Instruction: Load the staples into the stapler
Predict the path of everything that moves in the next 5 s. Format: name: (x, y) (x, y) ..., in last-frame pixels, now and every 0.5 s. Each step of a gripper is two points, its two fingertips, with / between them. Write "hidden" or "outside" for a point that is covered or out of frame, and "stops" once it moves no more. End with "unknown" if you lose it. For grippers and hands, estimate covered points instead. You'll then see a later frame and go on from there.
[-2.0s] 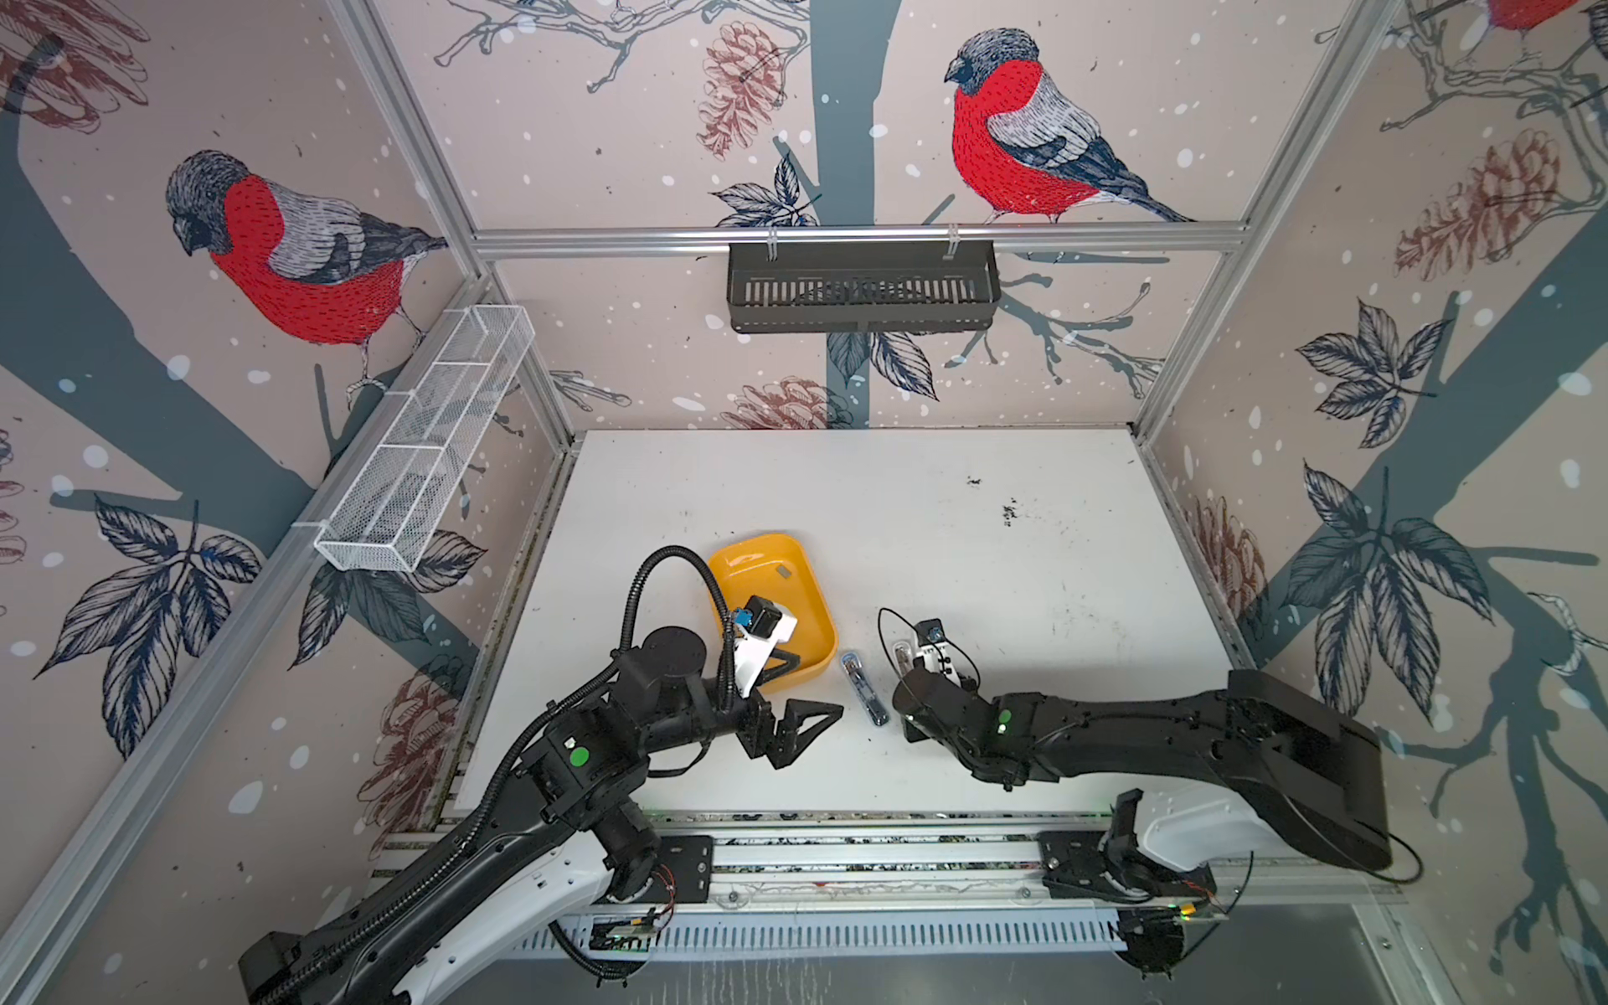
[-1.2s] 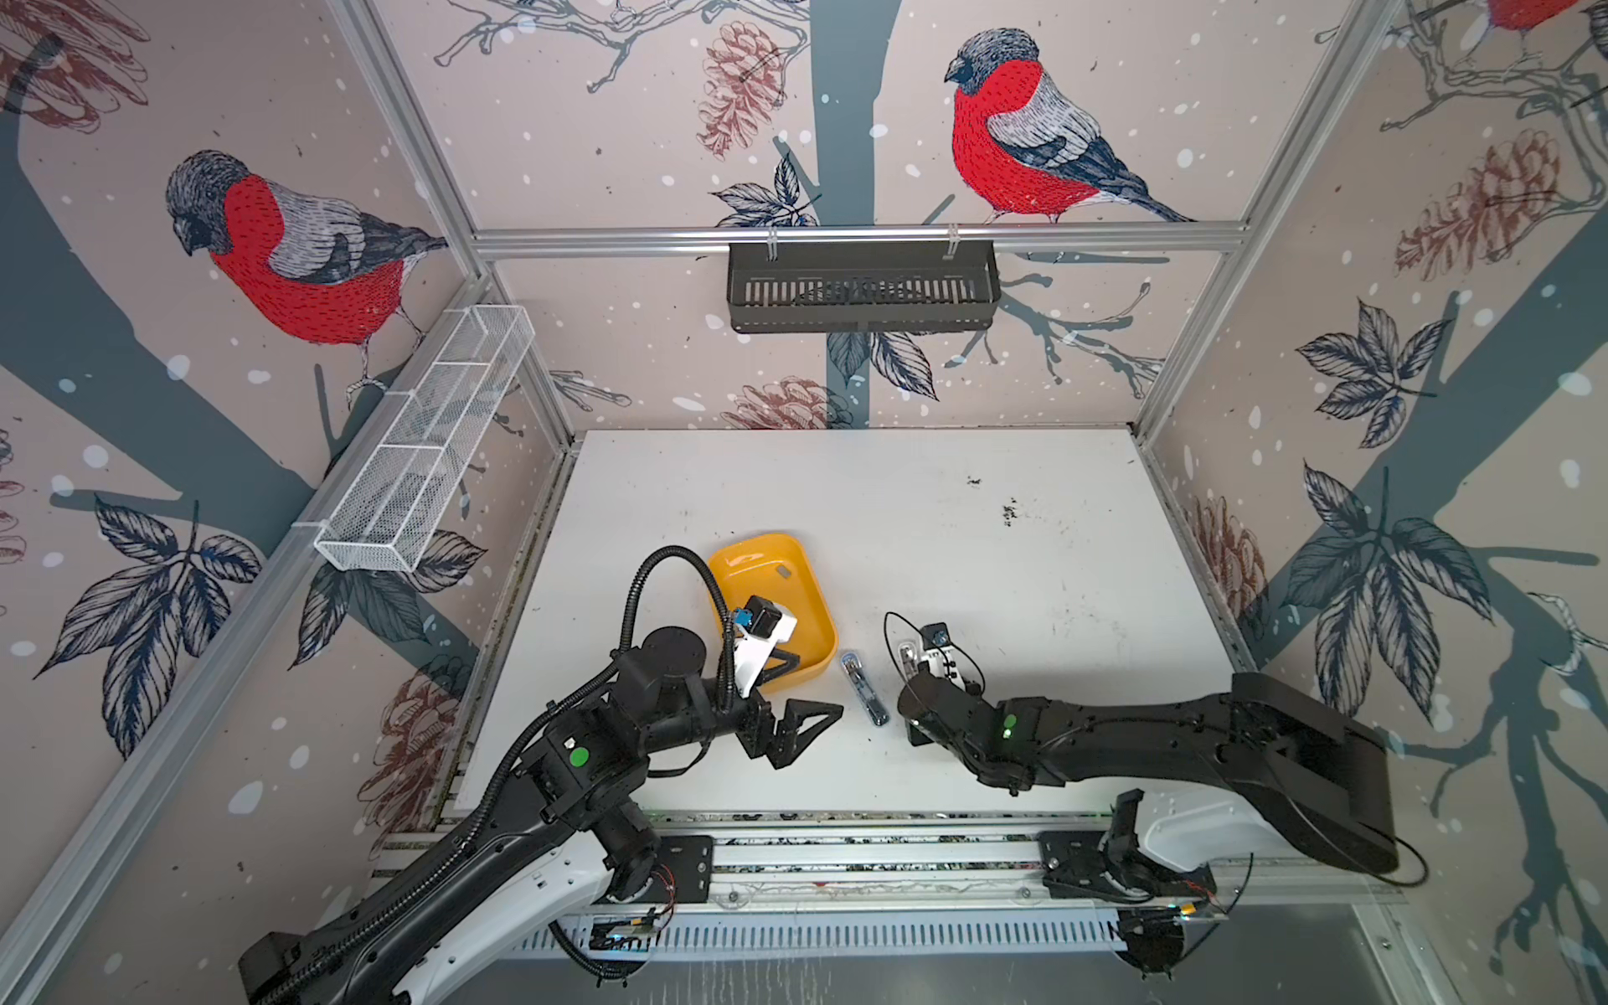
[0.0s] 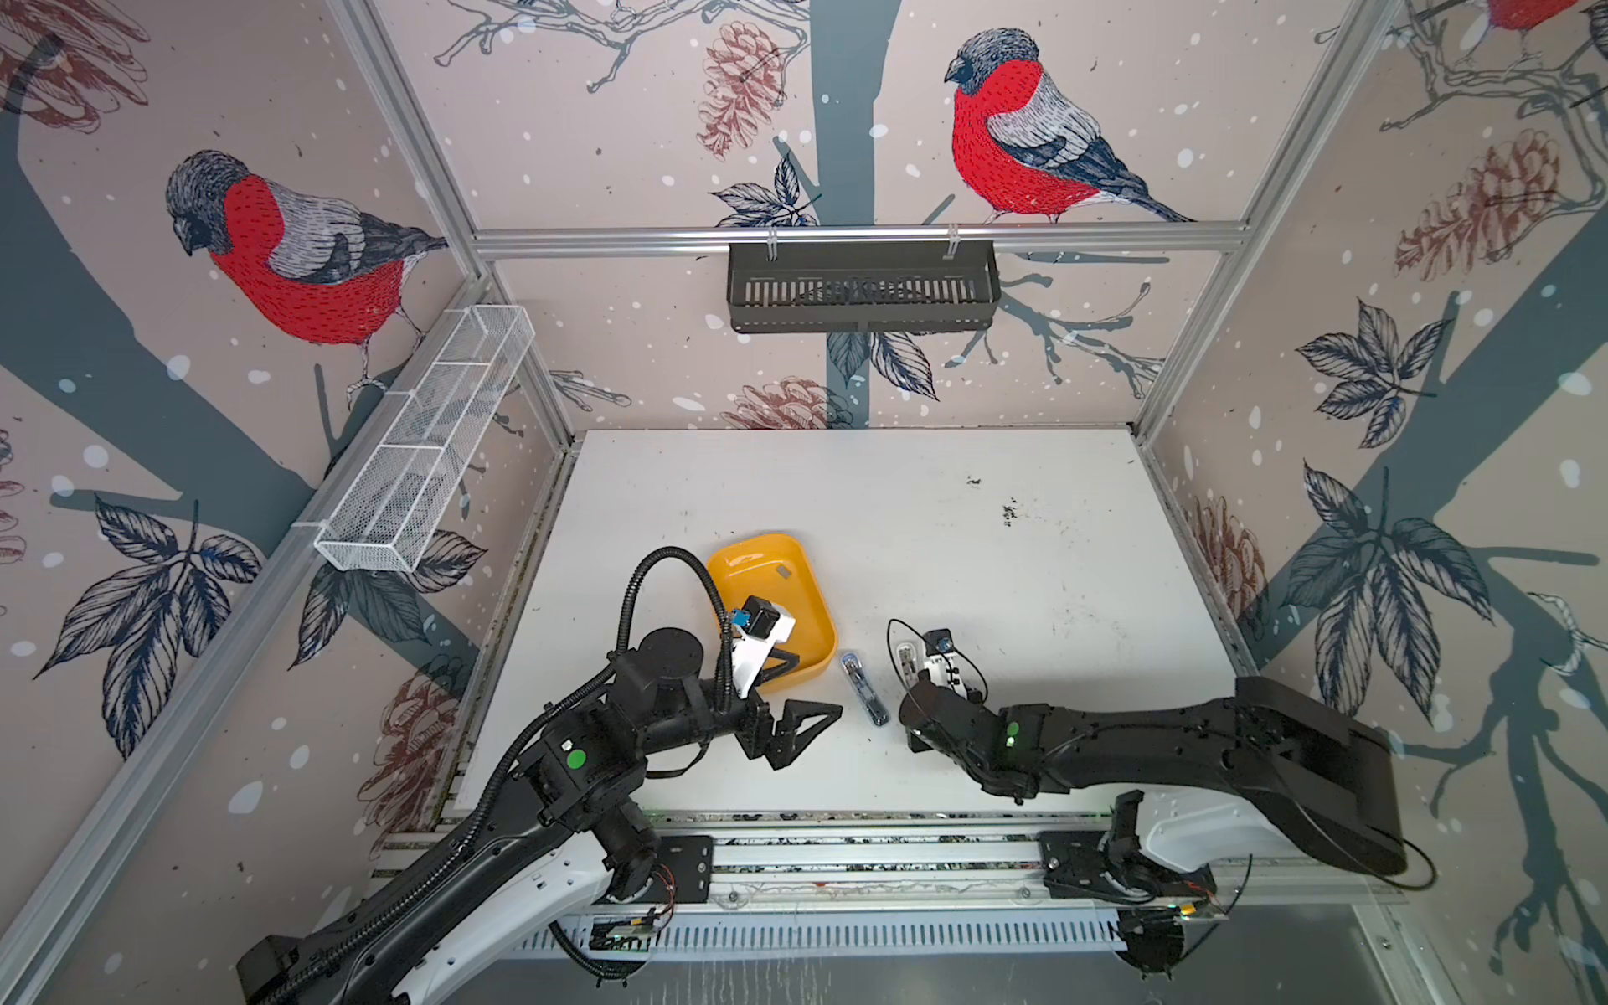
robot's left gripper: (800, 661)/(840, 711) (800, 661)/(840, 711) (800, 661)/(840, 711) (800, 661)/(840, 711) (795, 656)/(836, 706) (757, 632)/(809, 674) (727, 630)/(782, 666) stops
robot's right gripper: (913, 695)/(920, 694) (915, 696)/(922, 695) (912, 698)/(926, 696) (902, 689)/(920, 686) (896, 669)/(915, 665) (854, 634)/(872, 627) (812, 612)/(828, 603) (770, 601)/(784, 591) (753, 600)/(767, 589) (741, 600)/(755, 590) (736, 600)/(749, 591)

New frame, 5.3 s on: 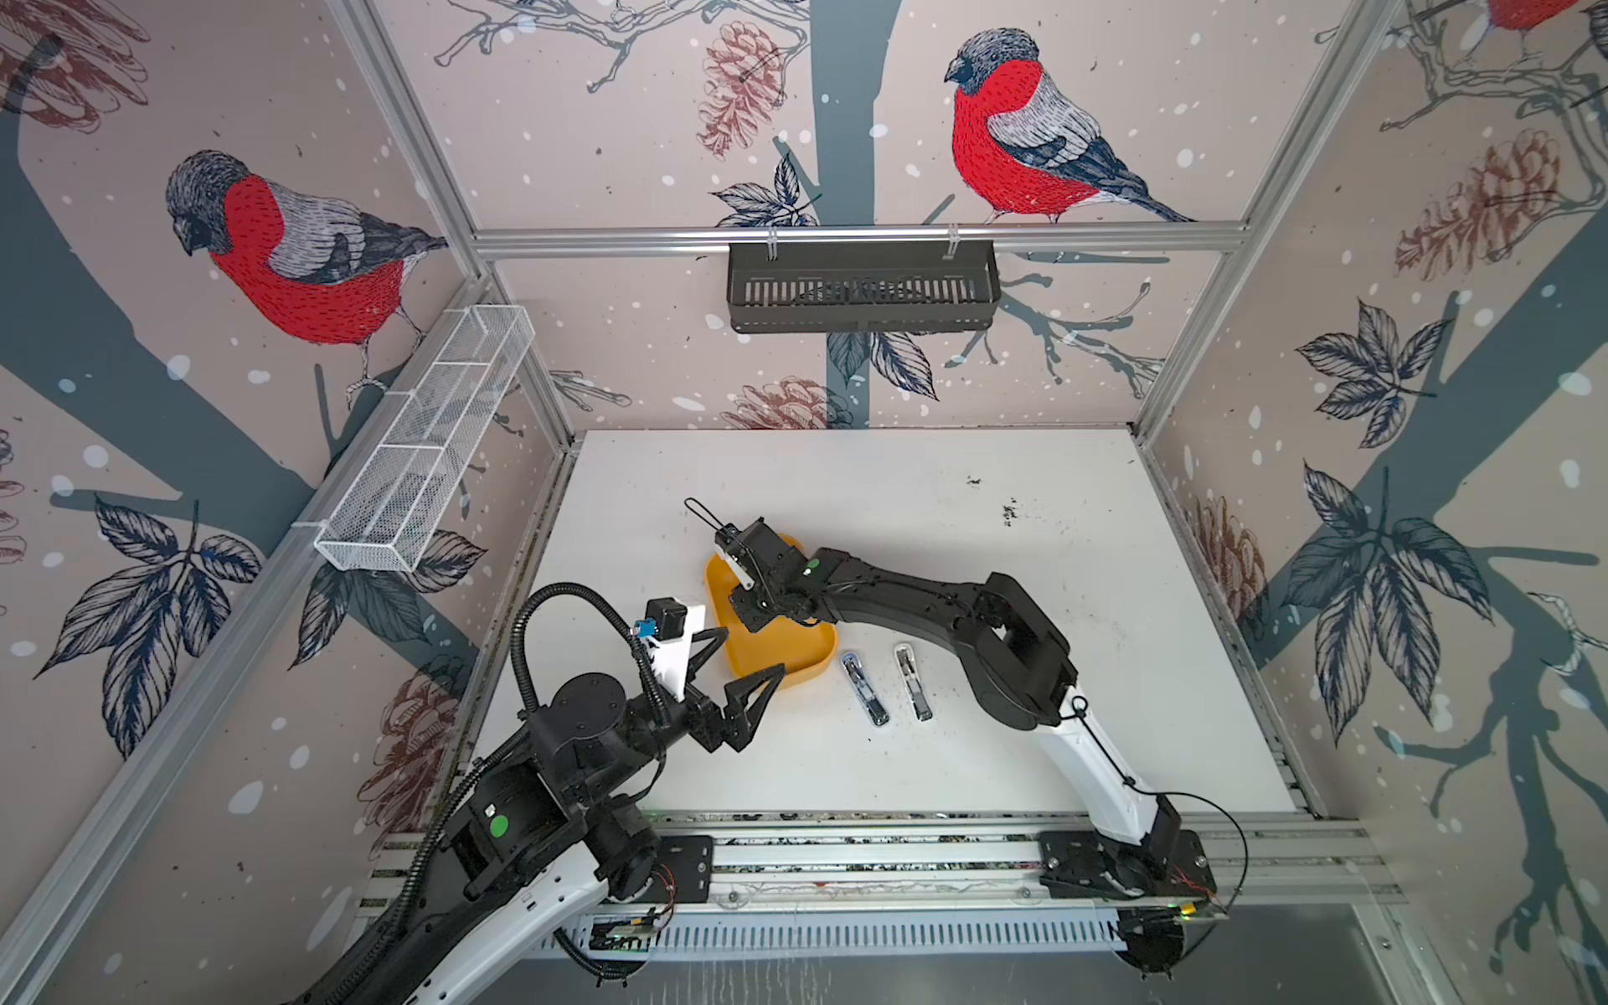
robot's right gripper: (736, 604)/(748, 595) (737, 608)/(749, 598) (740, 611)/(752, 602) (740, 608)/(750, 600) (746, 609)/(755, 601) (754, 611)/(762, 604) (766, 620)/(776, 610) (771, 620)/(785, 608) (772, 627)/(787, 615) (768, 609)/(783, 599) (762, 605)/(781, 600)

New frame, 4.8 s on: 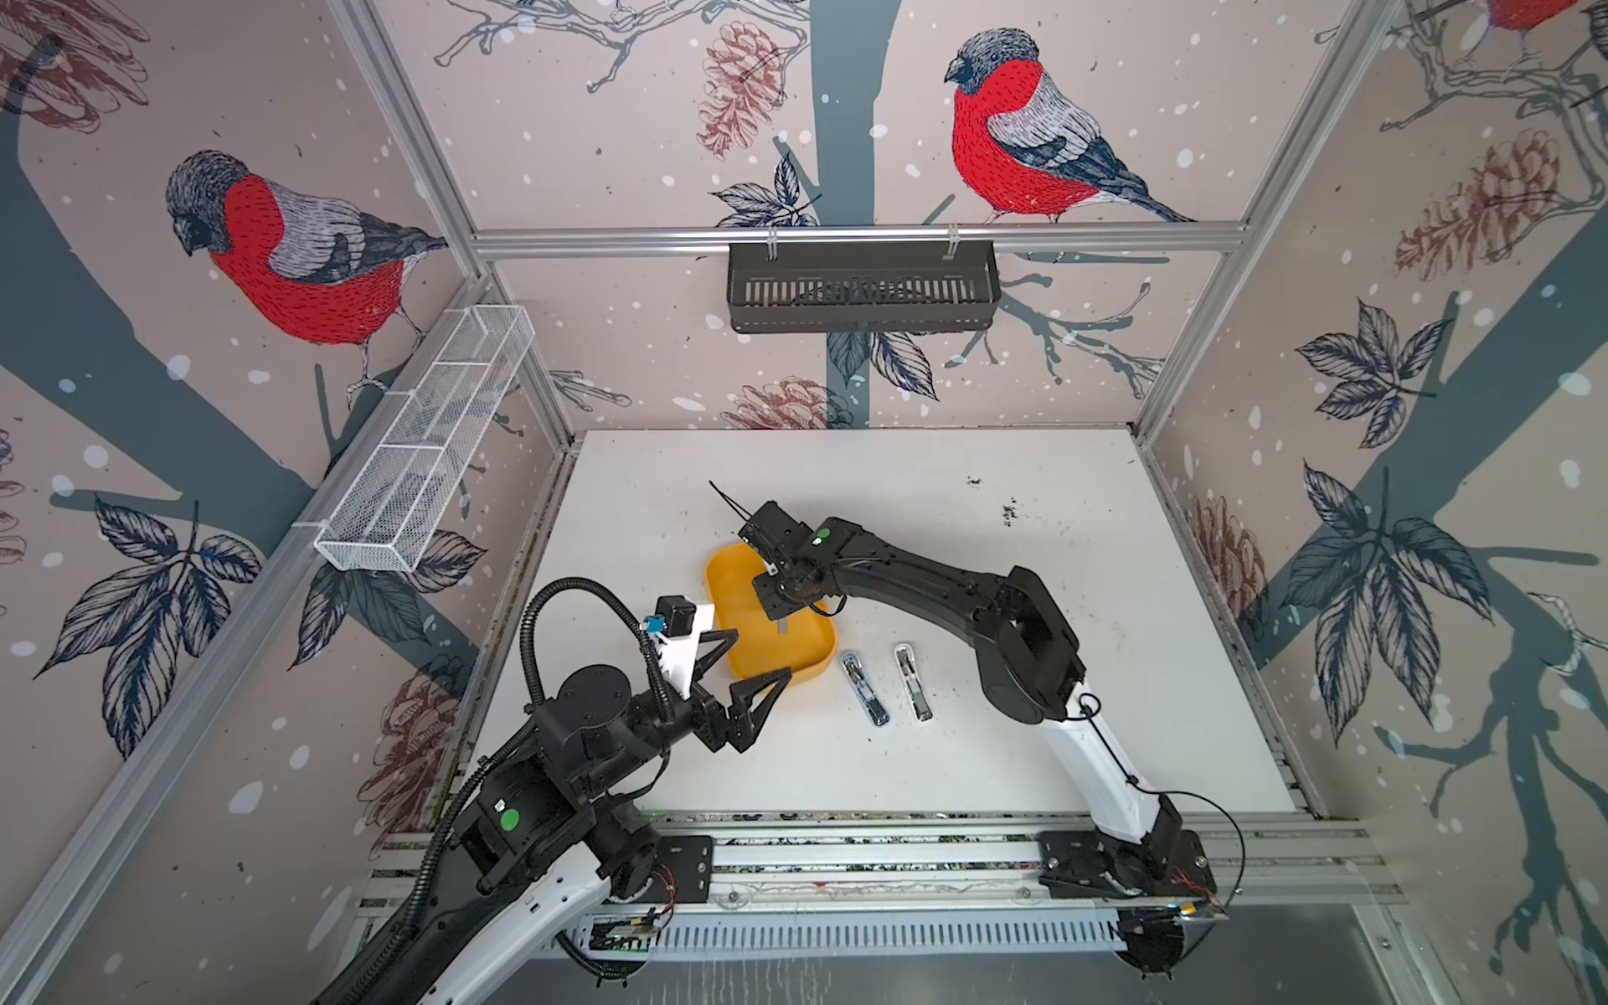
robot's left gripper: (738, 633)/(789, 670) (733, 630)/(783, 671) (737, 633)/(786, 676) (737, 633)/(786, 676) (738, 632)/(787, 675) (738, 632)/(787, 675) (745, 627)/(793, 670) (755, 630)/(803, 676) (748, 626)/(796, 671) (773, 644)/(817, 682) (805, 700)/(852, 721)
robot's right gripper: (767, 603)/(786, 594) (768, 614)/(783, 611) (770, 620)/(785, 618) (763, 624)/(773, 623) (763, 628)/(774, 625) (767, 629)/(775, 627) (777, 620)/(785, 617) (778, 596)/(785, 594) (783, 582)/(790, 580) (836, 611)/(843, 608) (907, 623)/(914, 621)

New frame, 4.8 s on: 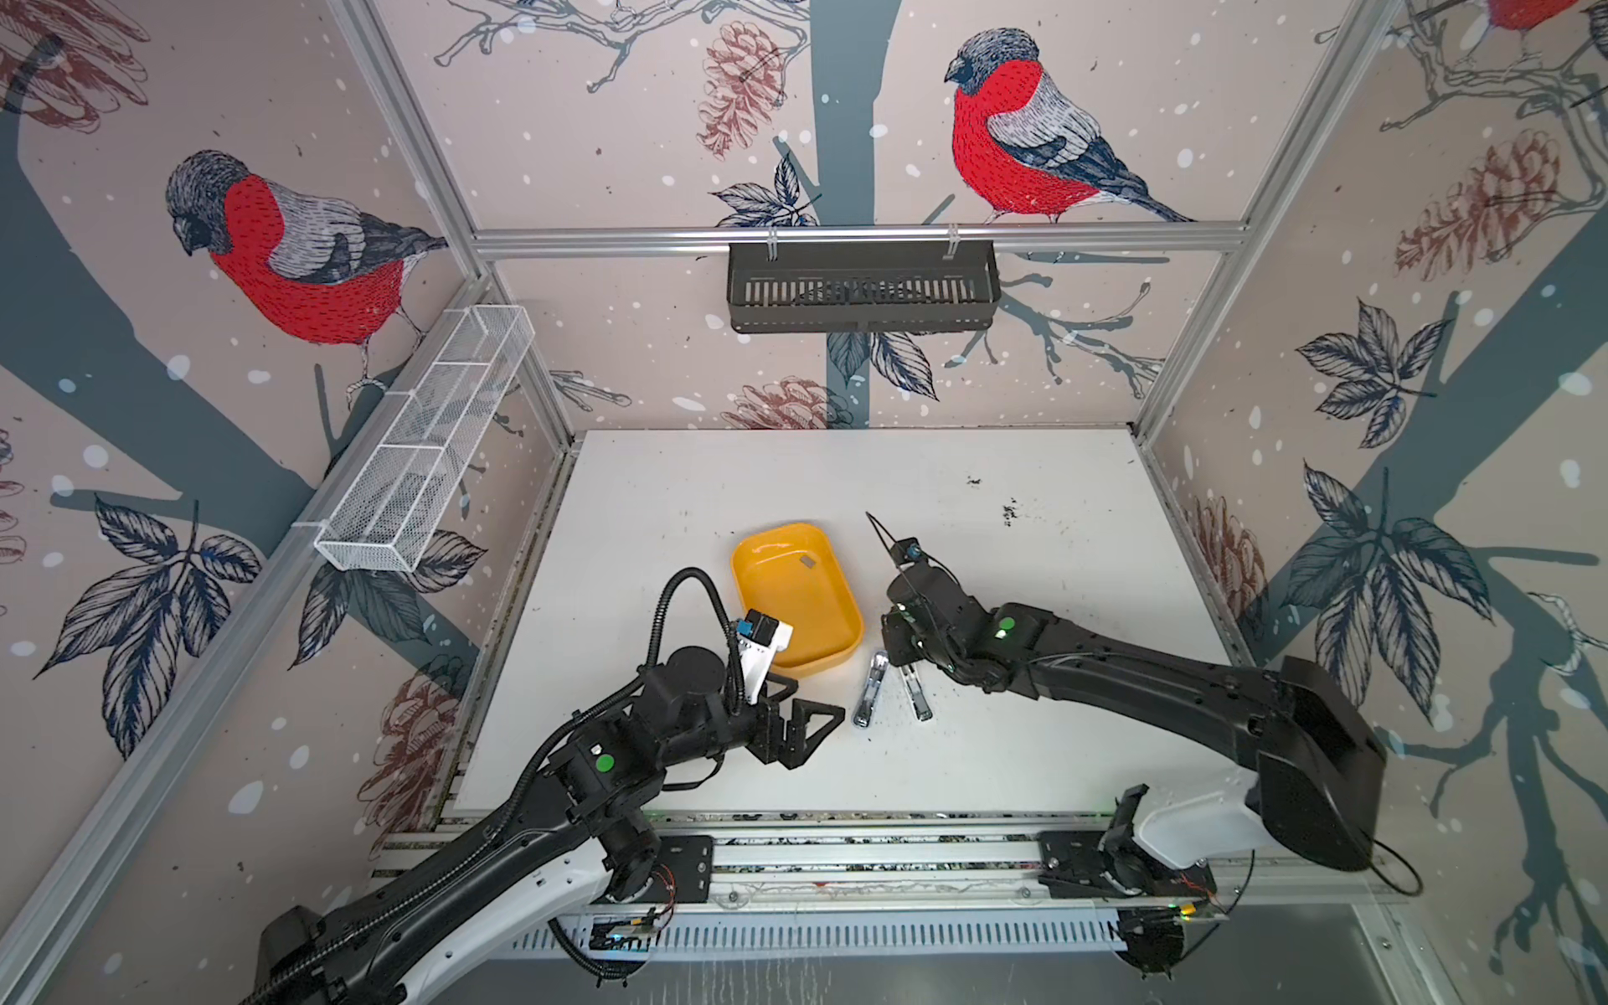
robot's left gripper: (798, 685)/(842, 714) (818, 711)/(866, 728) (835, 708)/(886, 724) (851, 712)/(902, 728) (855, 716)/(906, 732) (863, 720)/(914, 736) (867, 723)/(917, 739) (873, 721)/(923, 737) (877, 717)/(927, 734) (836, 685)/(883, 715) (786, 673)/(823, 729)
robot's right gripper: (887, 620)/(894, 618) (924, 628)/(932, 626) (926, 633)/(933, 632) (929, 633)/(936, 631) (932, 635)/(939, 633) (934, 636)/(941, 635) (936, 639)/(943, 637) (936, 640)/(943, 639) (932, 643)/(939, 642) (895, 664)/(902, 662) (862, 679)/(870, 676)

